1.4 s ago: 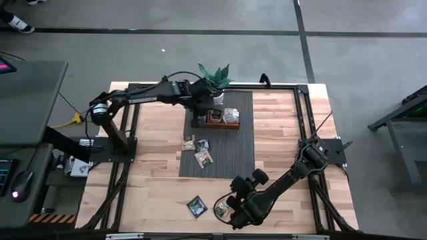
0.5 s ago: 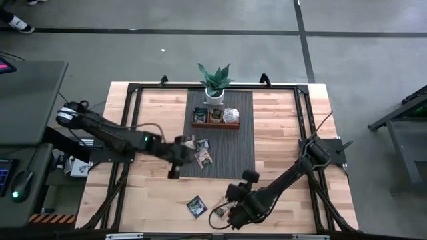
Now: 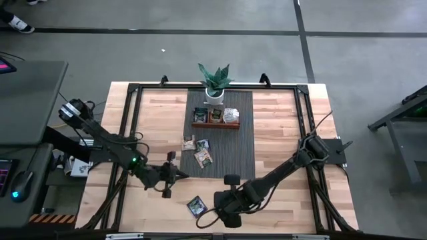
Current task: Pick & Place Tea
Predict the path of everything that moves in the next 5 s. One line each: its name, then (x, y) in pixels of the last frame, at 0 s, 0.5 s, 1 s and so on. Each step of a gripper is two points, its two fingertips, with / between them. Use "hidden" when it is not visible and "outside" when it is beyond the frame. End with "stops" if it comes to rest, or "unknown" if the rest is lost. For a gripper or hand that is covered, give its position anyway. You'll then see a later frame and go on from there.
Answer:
beige tea packet: hidden hidden hidden hidden (201, 192) (196, 183) (194, 179) stops
robot's left gripper: (189, 176)/(189, 176) (183, 177)/(183, 177) (183, 177)/(183, 177) (183, 177)/(183, 177) (184, 175)/(184, 175) (181, 172)/(181, 172) (180, 176)/(182, 178) (182, 178)/(185, 179) (182, 178)/(185, 179) (183, 177)/(186, 178) (185, 177)/(189, 179)
robot's right gripper: (224, 203)/(224, 203) (227, 206)/(227, 206) (225, 208)/(225, 208) (219, 204)/(219, 204) (204, 184)/(204, 184) (199, 180)/(199, 180) (196, 177)/(196, 177) stops

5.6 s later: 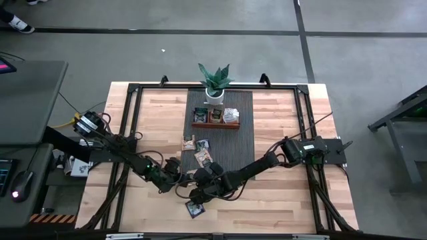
beige tea packet: (193, 177) (193, 177) (193, 177) (194, 177) (204, 176) hidden hidden hidden hidden hidden hidden
robot's left gripper: (187, 178)/(190, 179) (190, 177)/(193, 179) (192, 178)/(192, 178) (192, 178)/(192, 178) (197, 177)/(197, 177) (202, 159)/(202, 159) (203, 132)/(203, 132) (205, 120)/(205, 120) (212, 115)/(212, 115) (213, 113)/(213, 113) (209, 111)/(209, 111)
robot's right gripper: (196, 179)/(196, 179) (196, 179)/(196, 179) (196, 179)/(196, 179) (198, 176)/(198, 176) (229, 168)/(229, 168) (234, 182)/(234, 182) (232, 184)/(232, 184) stops

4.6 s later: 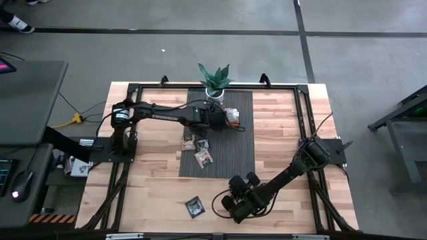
robot's left gripper: (211, 112)/(211, 112) (210, 112)/(210, 112) (211, 113)/(211, 114) (211, 107)/(209, 113) (206, 111)/(206, 118) (191, 127)/(192, 133) (191, 145)/(191, 151) (195, 152)/(195, 153) (200, 155)/(200, 155) stops
robot's right gripper: (231, 184)/(231, 184) (231, 184)/(231, 184) (231, 185)/(231, 185) (231, 185)/(231, 185) (231, 185)/(231, 185) (230, 185)/(230, 185) (228, 186)/(228, 186) (221, 183)/(221, 183) (220, 183)/(220, 183) (220, 183)/(220, 183) (215, 177)/(215, 177)

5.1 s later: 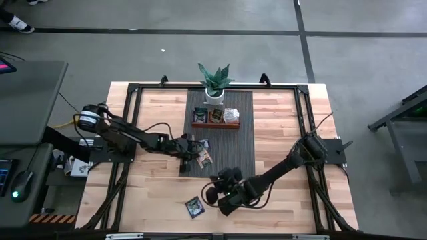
robot's left gripper: (200, 156)/(200, 156) (201, 156)/(201, 156) (201, 156)/(201, 156) (201, 157)/(201, 157) (201, 158)/(201, 158) (201, 158)/(201, 158) (201, 158)/(201, 158) (201, 158)/(201, 158) (201, 158)/(201, 158) (201, 157)/(201, 157) (196, 148)/(196, 148)
robot's right gripper: (211, 178)/(211, 178) (204, 177)/(204, 177) (207, 171)/(207, 171) (215, 170)/(215, 170) (214, 165)/(215, 165) (208, 162)/(216, 161) (207, 162)/(214, 161) (205, 163)/(211, 162) (208, 162)/(209, 162) stops

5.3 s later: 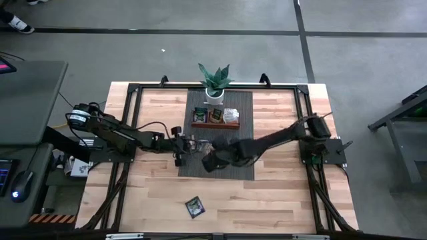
robot's right gripper: (213, 152)/(213, 152) (223, 128)/(223, 128) (226, 120)/(226, 120) (221, 112)/(221, 112) (224, 114)/(224, 114) (219, 114)/(219, 114) (221, 115)/(221, 115) (221, 115)/(221, 114) (220, 117)/(219, 112) (218, 124)/(218, 118) (211, 146)/(212, 140)

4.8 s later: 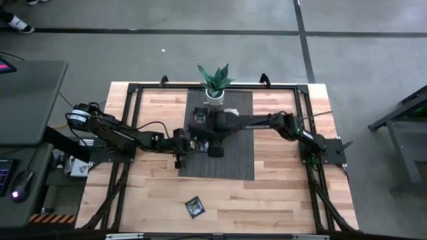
robot's left gripper: (193, 149)/(193, 149) (193, 150)/(193, 150) (191, 149)/(191, 149) (193, 149)/(193, 149) (194, 145)/(194, 145) (193, 144)/(193, 144) (194, 141)/(194, 141) (194, 139)/(197, 141) (195, 141)/(198, 143) (200, 141)/(202, 142) (200, 142)/(200, 142)
robot's right gripper: (215, 137)/(215, 132) (211, 150)/(212, 145) (214, 152)/(214, 152) (206, 149)/(206, 149) stops

